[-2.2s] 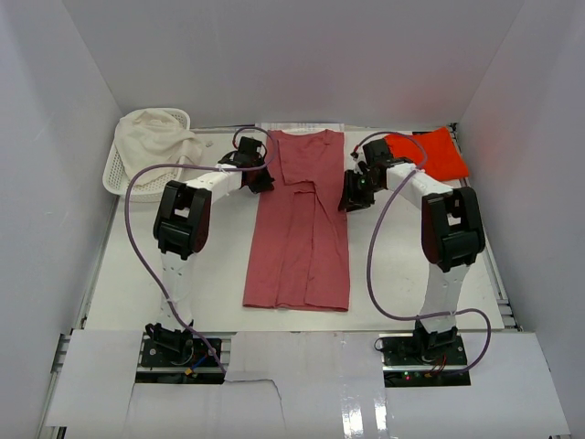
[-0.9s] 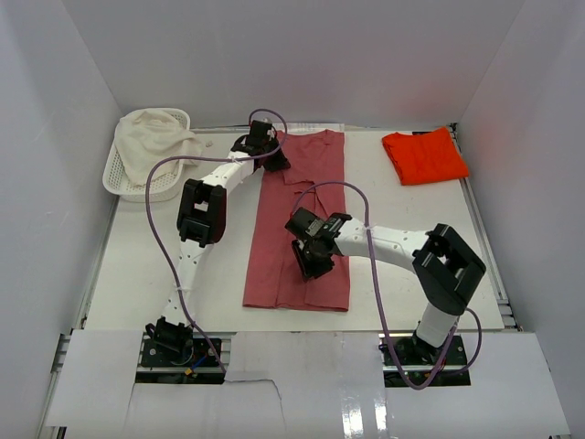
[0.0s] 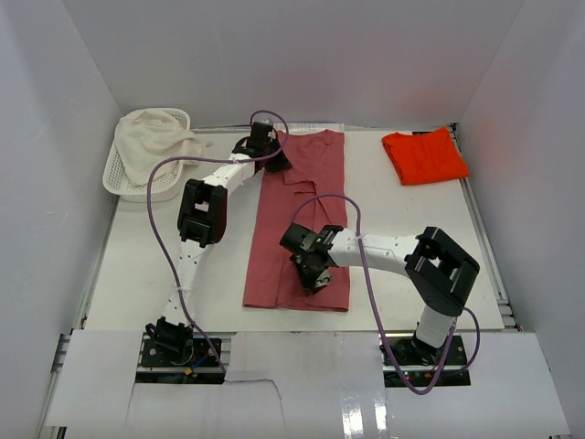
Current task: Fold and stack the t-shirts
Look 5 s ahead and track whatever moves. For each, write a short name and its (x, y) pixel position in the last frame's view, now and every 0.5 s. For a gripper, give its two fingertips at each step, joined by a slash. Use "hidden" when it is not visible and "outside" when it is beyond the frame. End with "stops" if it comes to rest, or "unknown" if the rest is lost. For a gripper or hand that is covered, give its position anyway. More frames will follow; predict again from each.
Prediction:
robot's left gripper: (290, 165)/(290, 165) (289, 165)/(290, 165) (289, 165)/(290, 165) (289, 165)/(290, 165) (289, 166)/(289, 165) (289, 166)/(289, 165) (289, 166)/(289, 166) (289, 166)/(289, 166) (289, 166)/(289, 166) (289, 166)/(289, 166) (271, 166)/(287, 158)
robot's right gripper: (307, 294)/(312, 292) (308, 297)/(312, 295) (305, 300)/(312, 298) (303, 300)/(309, 298) (307, 301)/(308, 300) (307, 304)/(307, 304) (305, 309)/(305, 309) (294, 304)/(294, 304) (291, 309)/(291, 309) (276, 309)/(285, 305) (300, 295)/(310, 292)

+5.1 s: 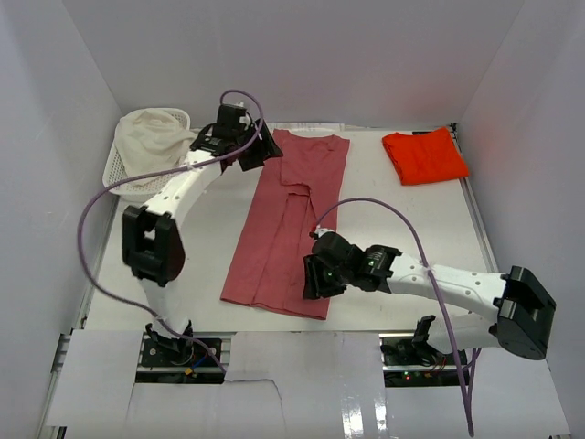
robot's left gripper: (264, 163)/(282, 154) (214, 246)/(238, 235) (213, 266)/(234, 254) (221, 278)/(238, 265) (226, 287)/(241, 274) (229, 294)/(242, 282) (246, 284)/(246, 284) (265, 297)/(265, 297) (271, 301)/(271, 301) (267, 302)/(267, 302) (265, 291)/(265, 291)
robot's right gripper: (304, 295)/(314, 293) (318, 308)/(328, 309) (318, 311)/(326, 312) (320, 311)/(320, 311) (322, 309)/(322, 309) (326, 308)/(326, 308) (331, 308)/(331, 308) (339, 307)/(339, 307) (346, 308)/(346, 308) (343, 301)/(343, 301) (344, 283)/(344, 283)

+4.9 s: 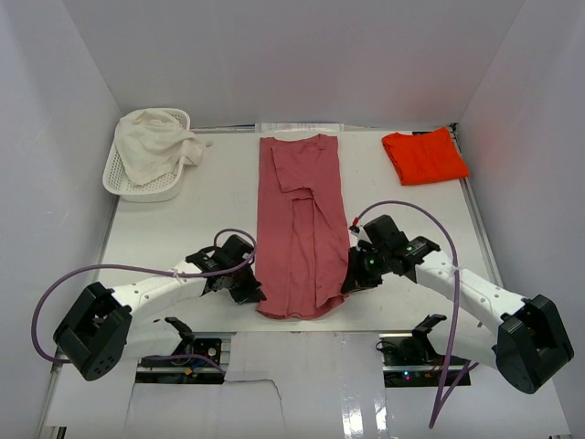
dusty pink t-shirt: (301, 228) (302, 221) (301, 208) (300, 198) (299, 192) (298, 190) (297, 188) stops
robot's left gripper: (264, 298)/(264, 298) (267, 273)/(267, 273) (266, 249)/(266, 249) (259, 224)/(259, 224) (254, 198)/(254, 198) (255, 191)/(255, 191) (258, 181)/(258, 181) (257, 179)/(257, 179) (259, 176)/(259, 176) (260, 172)/(260, 172) (260, 171)/(260, 171)
robot's right gripper: (343, 290)/(343, 290) (346, 271)/(346, 271) (342, 251)/(342, 251) (341, 224)/(341, 224) (341, 206)/(341, 206) (337, 195)/(337, 195) (334, 184)/(334, 184) (332, 183)/(332, 183) (332, 180)/(332, 180) (331, 178)/(331, 178) (330, 173)/(330, 173)

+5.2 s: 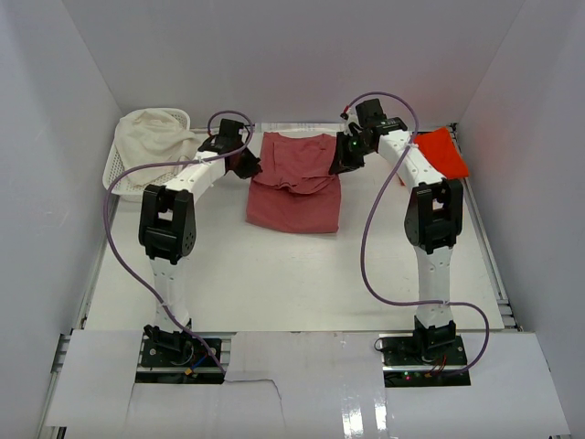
robot's left gripper: (259, 170)/(259, 170) (253, 160)/(266, 146) (244, 167)/(258, 155) (259, 204)/(271, 193) (264, 199)/(275, 189) (262, 220)/(275, 210) (257, 220)/(270, 210) (271, 208)/(279, 203) (285, 227)/(285, 227) (283, 233)/(283, 233) (283, 247)/(283, 247)
robot's right gripper: (331, 173)/(331, 173) (329, 164)/(339, 165) (327, 180)/(328, 181) (313, 223)/(313, 223) (313, 235)/(313, 235) (313, 235)/(313, 235) (314, 235)/(314, 235) (308, 212)/(308, 212) (280, 187)/(280, 187) (274, 192)/(274, 192) (272, 182)/(272, 182)

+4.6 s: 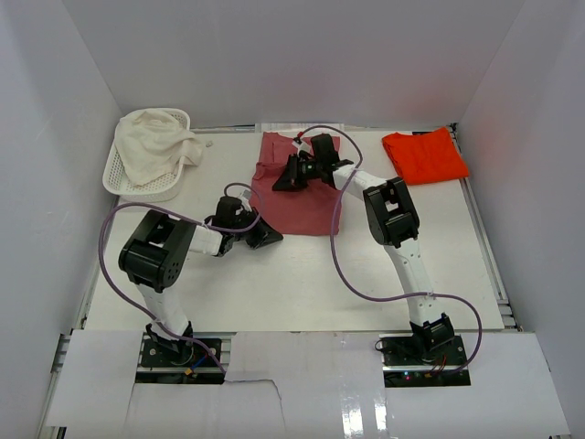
dusty pink t-shirt: (296, 185) (296, 183) (296, 181) (296, 180) (296, 183) (297, 189) (301, 228) (306, 256) (304, 259) stops
robot's left gripper: (282, 237)/(282, 237) (283, 249)/(283, 249) (280, 240)/(280, 240) (270, 207)/(270, 207) (265, 204)/(266, 204) (266, 214)/(266, 214) (276, 262)/(276, 262) (274, 295)/(274, 295) (273, 280)/(276, 279) (250, 235)/(260, 232) (254, 239)/(264, 237)
robot's right gripper: (273, 188)/(273, 188) (272, 177)/(272, 177) (278, 171)/(279, 171) (302, 186)/(302, 186) (318, 207)/(318, 207) (321, 221)/(321, 221) (330, 262)/(330, 262) (346, 296)/(347, 296) (341, 267)/(348, 266) (345, 249)/(352, 247) (346, 242)/(347, 242)

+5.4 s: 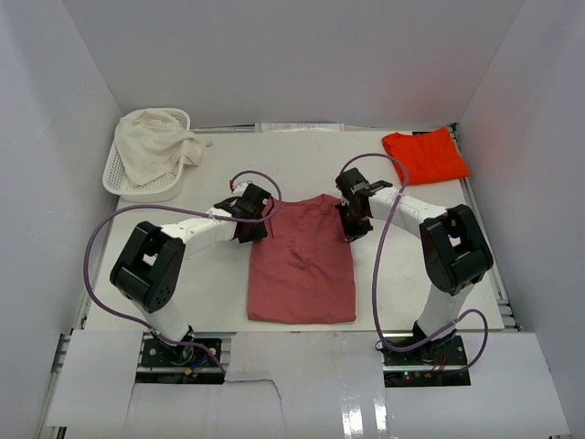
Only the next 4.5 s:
robot's left gripper: (251, 237)/(260, 235) (248, 237)/(257, 235) (248, 237)/(257, 235) (247, 237)/(257, 234) (247, 238)/(256, 235) (245, 240)/(254, 237) (241, 238)/(251, 235) (231, 261)/(248, 254) (238, 306)/(256, 294) (242, 316)/(259, 302)
robot's right gripper: (350, 240)/(350, 240) (345, 240)/(351, 239) (344, 245)/(348, 245) (345, 247)/(345, 247) (350, 243)/(350, 243) (357, 245)/(357, 245) (349, 227)/(358, 227) (354, 275)/(366, 275) (350, 309)/(363, 312) (348, 315)/(355, 318)

